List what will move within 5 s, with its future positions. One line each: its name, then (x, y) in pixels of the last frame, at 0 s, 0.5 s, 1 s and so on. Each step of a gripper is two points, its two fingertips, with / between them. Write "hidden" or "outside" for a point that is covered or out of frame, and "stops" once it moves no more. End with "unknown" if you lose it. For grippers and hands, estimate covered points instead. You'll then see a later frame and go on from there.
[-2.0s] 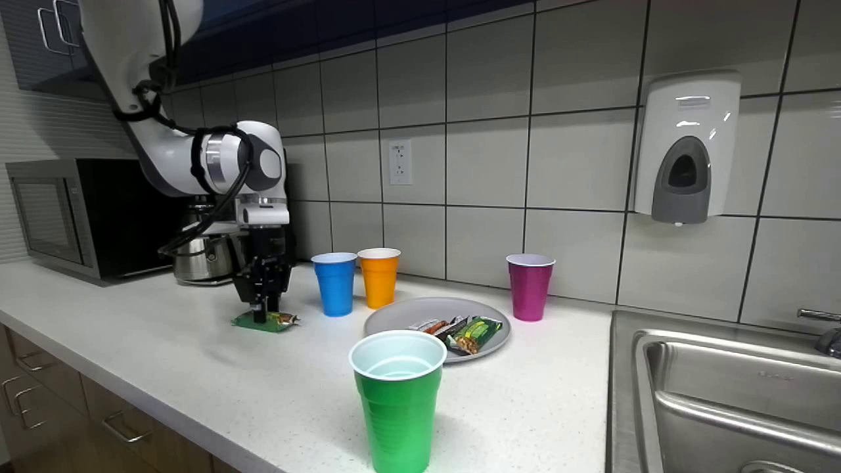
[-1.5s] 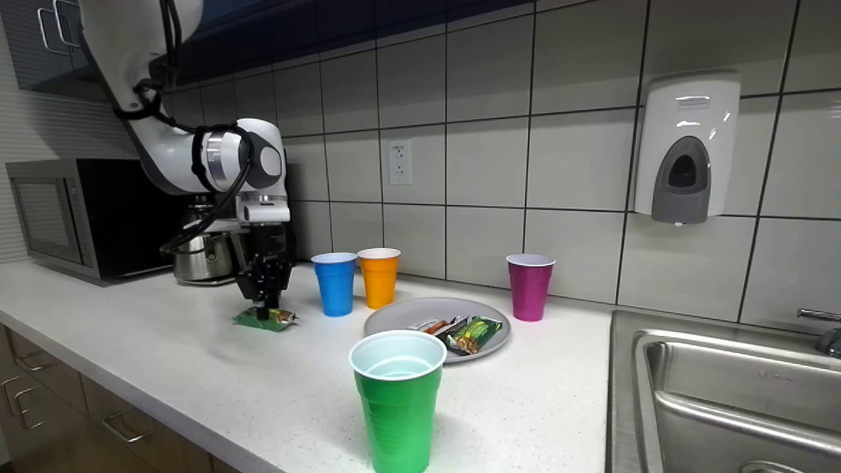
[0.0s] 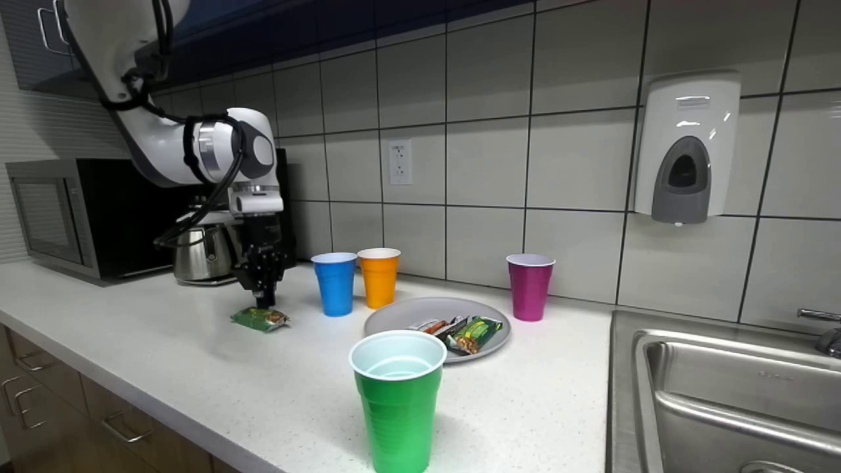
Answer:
green snack bar packet: (260, 319) (260, 319) (260, 319) (260, 319) (260, 319) (261, 319) (261, 319) (263, 316) (264, 309) (265, 303) (273, 302)
gripper: (265, 307)/(270, 304) (256, 310)/(276, 300) (250, 310)/(278, 298) (248, 313)/(279, 300) (247, 320)/(278, 308) (251, 323)/(277, 312) (260, 322)/(273, 317) (262, 321)/(275, 315) (264, 311)/(276, 306) (264, 305)/(276, 300) (273, 306)/(284, 300)

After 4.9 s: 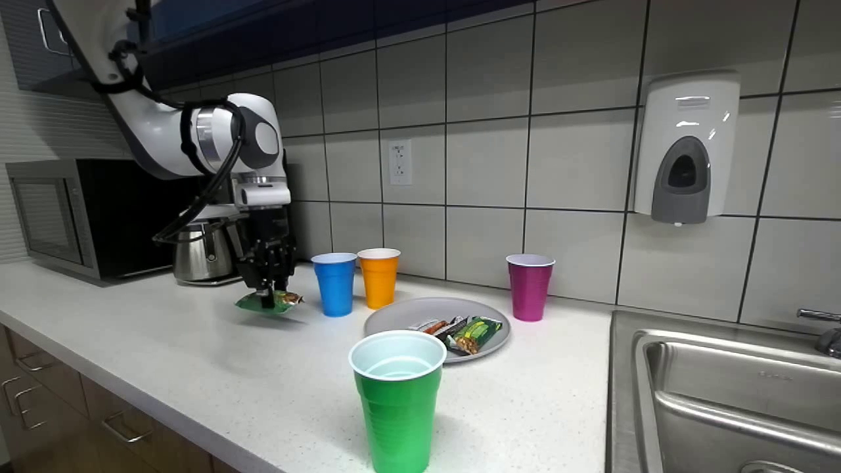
green snack bar packet: (269, 302) (282, 301) (298, 299) (311, 297) (325, 294) (340, 291) (354, 293) (369, 297) (385, 300) (400, 301) (407, 307)
gripper: (270, 306)/(281, 300) (284, 305)/(294, 299) (299, 301)/(309, 296) (315, 300)/(323, 295) (334, 300)/(341, 296) (348, 293)/(352, 289) (358, 295)/(360, 292) (374, 299)/(376, 296) (390, 303)/(392, 300) (406, 304)/(406, 301) (412, 310)/(411, 308)

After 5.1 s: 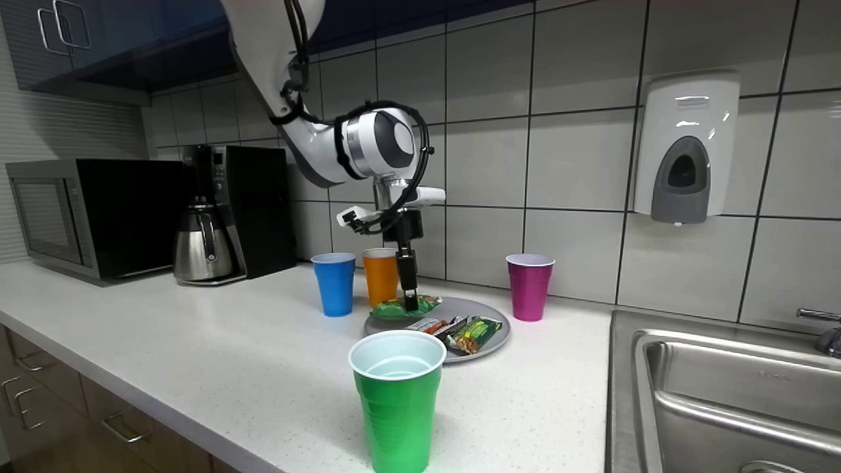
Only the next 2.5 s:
gripper: (413, 310)/(412, 308) (417, 312)/(414, 309) (419, 307)/(414, 301) (419, 298)/(414, 292) (408, 298)/(404, 290) (392, 295)/(389, 286)

